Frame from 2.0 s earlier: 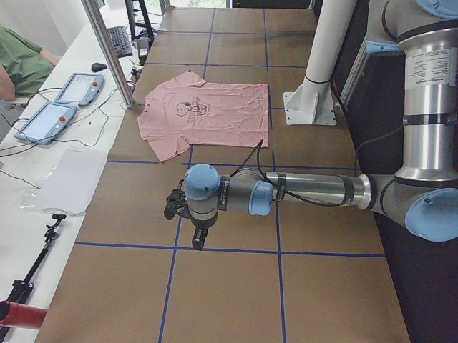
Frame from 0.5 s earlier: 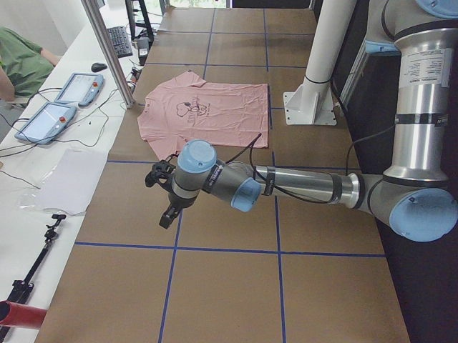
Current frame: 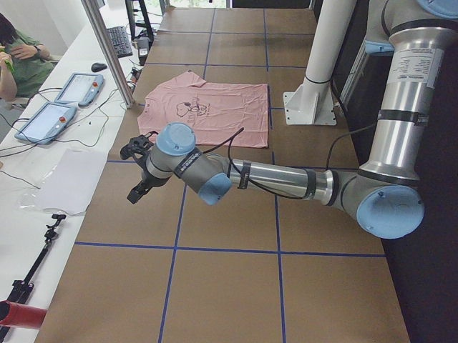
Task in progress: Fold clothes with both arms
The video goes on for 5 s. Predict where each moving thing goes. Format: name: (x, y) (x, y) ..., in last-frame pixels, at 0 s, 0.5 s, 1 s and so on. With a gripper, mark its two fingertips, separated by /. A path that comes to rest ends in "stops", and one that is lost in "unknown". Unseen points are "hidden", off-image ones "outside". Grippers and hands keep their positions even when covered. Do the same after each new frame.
robot's left gripper: (136, 200)/(155, 182) (131, 192)/(152, 176) (135, 190)/(155, 174) stops
robot's right gripper: (210, 3)/outside (197, 16)/(195, 9) (189, 38)/(190, 31) (185, 58)/(187, 53) (183, 67)/(186, 62) (185, 72)/(188, 67) (186, 73)/(189, 68) (187, 73)/(189, 69) (186, 73)/(188, 70) (185, 72)/(185, 72) (182, 76)/(182, 76)

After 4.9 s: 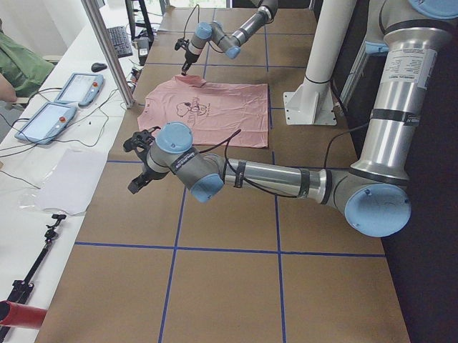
robot's left gripper: (136, 189)/(156, 174) (136, 189)/(157, 174) (136, 190)/(157, 175) (140, 190)/(160, 175) (158, 174)/(171, 158) (159, 161)/(165, 150) (155, 160)/(159, 151) (158, 160)/(162, 153) (160, 161)/(163, 154) stops
robot's right gripper: (183, 75)/(183, 75) (182, 82)/(182, 82) (182, 86)/(183, 84) (178, 82)/(182, 74) (179, 51)/(180, 43) (189, 24)/(187, 18) (191, 21)/(189, 16) stops

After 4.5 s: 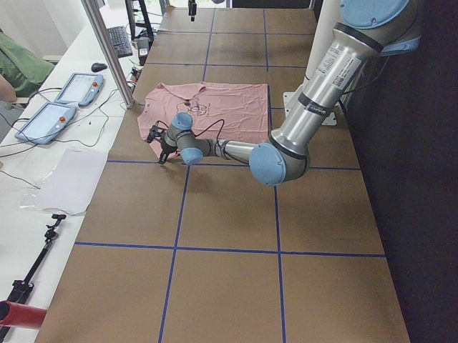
robot's left gripper: (161, 163)/(163, 156) (161, 163)/(164, 157) (164, 159)/(164, 158) (164, 143)/(164, 143) (173, 120)/(173, 120) (174, 116)/(174, 116) (176, 116)/(179, 106) (193, 114)/(198, 100) (221, 122)/(225, 106) (245, 135)/(246, 120) (254, 145)/(254, 136)
robot's right gripper: (192, 21)/(190, 16) (192, 21)/(190, 16) (192, 21)/(190, 16) (192, 21)/(190, 16) (192, 21)/(190, 16) (192, 21)/(190, 16) (192, 20)/(191, 15) (211, 30)/(210, 25) (238, 51)/(240, 46) (255, 67)/(258, 62) (257, 69)/(260, 63)

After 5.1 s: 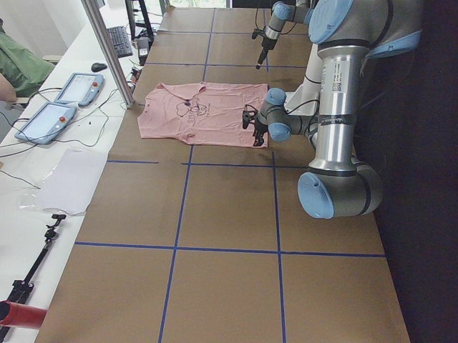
robot's left gripper: (255, 146)/(254, 136) (257, 148)/(257, 140) (260, 149)/(260, 141) (262, 148)/(262, 143) (265, 146)/(264, 145) (265, 144)/(265, 143) (265, 139)/(265, 138) stops
robot's right gripper: (257, 69)/(260, 63) (257, 69)/(260, 63) (257, 69)/(260, 64) (257, 69)/(260, 64) (257, 69)/(260, 63) (258, 73)/(261, 67) (262, 83)/(265, 78) (264, 86)/(267, 81) (264, 86)/(266, 82) stops

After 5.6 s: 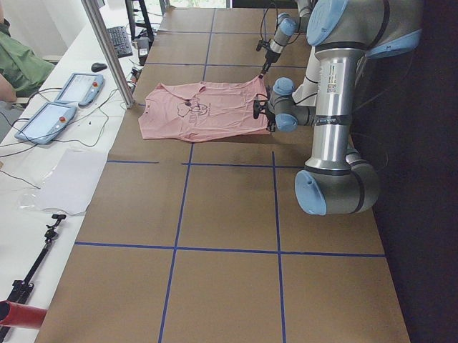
pink T-shirt: (205, 111) (222, 106) (221, 109) (218, 112) (215, 114) stops
robot's left gripper: (268, 129)/(268, 129) (283, 97)/(283, 97) (269, 87)/(269, 87) (229, 104)/(229, 104) (208, 122)/(208, 122) (195, 141)/(196, 141) (193, 145)/(194, 143) (201, 139)/(207, 127) (230, 143)/(232, 128) (243, 144)/(242, 136) (247, 144)/(246, 137)
robot's right gripper: (260, 78)/(260, 78) (268, 46)/(268, 46) (260, 42)/(260, 42) (224, 54)/(224, 54) (199, 68)/(199, 67) (192, 79)/(192, 79) (191, 81)/(191, 81) (190, 77)/(192, 69) (194, 68)/(195, 60) stops

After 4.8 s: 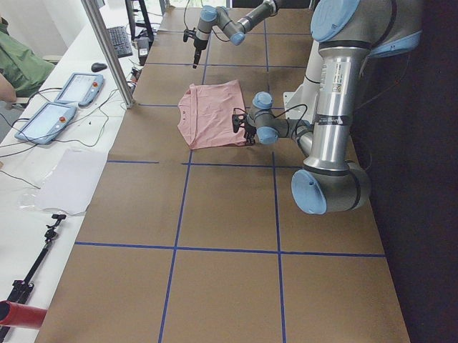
pink T-shirt: (214, 115) (214, 115) (212, 116) (203, 121) (195, 126) (188, 130) (182, 134) stops
robot's left gripper: (246, 145)/(245, 137) (247, 140)/(247, 139) (245, 141)/(245, 141) (213, 153)/(213, 152) (167, 156)/(167, 156) (146, 167)/(148, 164) (147, 165)/(156, 152) stops
robot's right gripper: (194, 68)/(196, 60) (194, 68)/(196, 60) (194, 68)/(196, 60) (195, 69)/(196, 60) (195, 69)/(196, 61) (195, 70)/(196, 62) (189, 82)/(193, 75) (186, 97)/(190, 92) (189, 105)/(193, 99) (192, 107)/(195, 102) (194, 106)/(195, 105)

